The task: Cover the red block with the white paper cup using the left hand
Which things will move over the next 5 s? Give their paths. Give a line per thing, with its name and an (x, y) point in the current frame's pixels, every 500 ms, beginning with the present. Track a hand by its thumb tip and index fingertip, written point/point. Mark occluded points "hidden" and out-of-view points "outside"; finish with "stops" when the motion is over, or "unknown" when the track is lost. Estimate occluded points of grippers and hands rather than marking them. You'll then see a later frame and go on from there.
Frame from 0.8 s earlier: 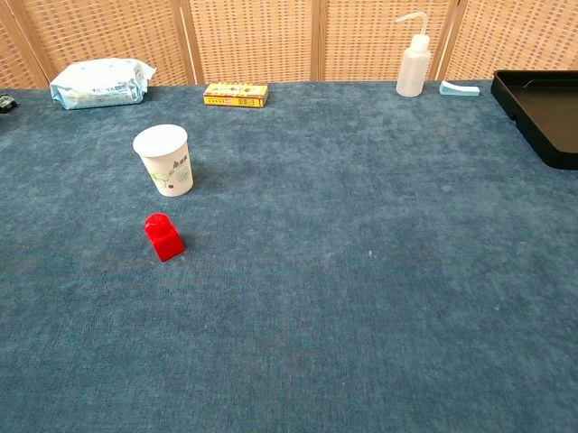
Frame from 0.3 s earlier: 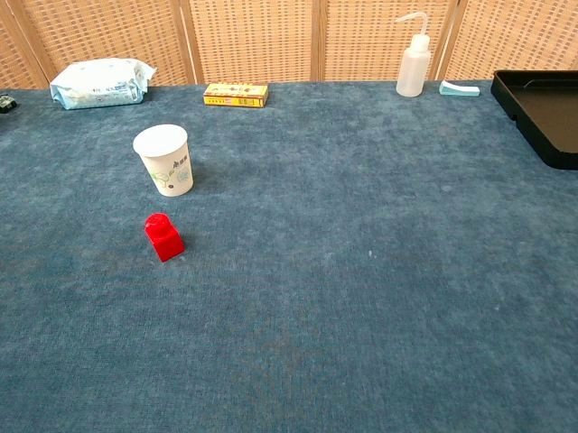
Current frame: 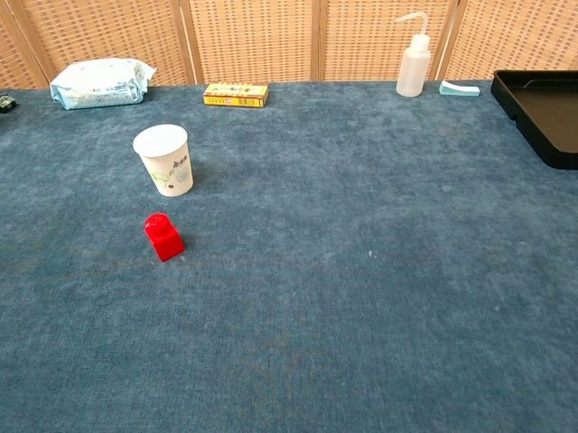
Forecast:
white paper cup: (165, 160) (165, 160) (165, 160) (165, 160) (165, 160) (167, 157) (152, 170) (135, 180) (132, 181) (130, 184) (136, 179)
left robot hand: outside (69, 162)/(117, 115) (105, 165)/(146, 119) (146, 171)/(180, 127) (157, 171)/(188, 132) (155, 161)/(176, 127) (135, 183)/(159, 147) (114, 166)/(152, 113) (126, 185)/(169, 143) (136, 198)/(172, 168) (147, 193)/(176, 166)

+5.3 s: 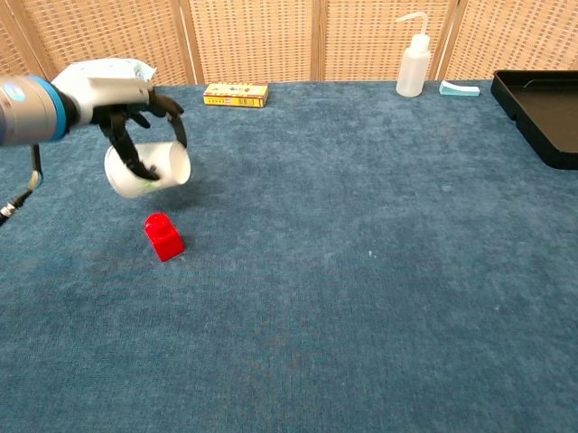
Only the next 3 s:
white paper cup: (146, 168) (173, 158) (180, 186) (174, 205) (165, 224) (154, 225) (154, 225)
left robot hand: (158, 178)/(185, 147) (180, 153)/(202, 120) (185, 181)/(210, 144) (176, 205)/(201, 164) (158, 223)/(187, 170) (123, 204)/(167, 102) (0, 149)/(18, 94)

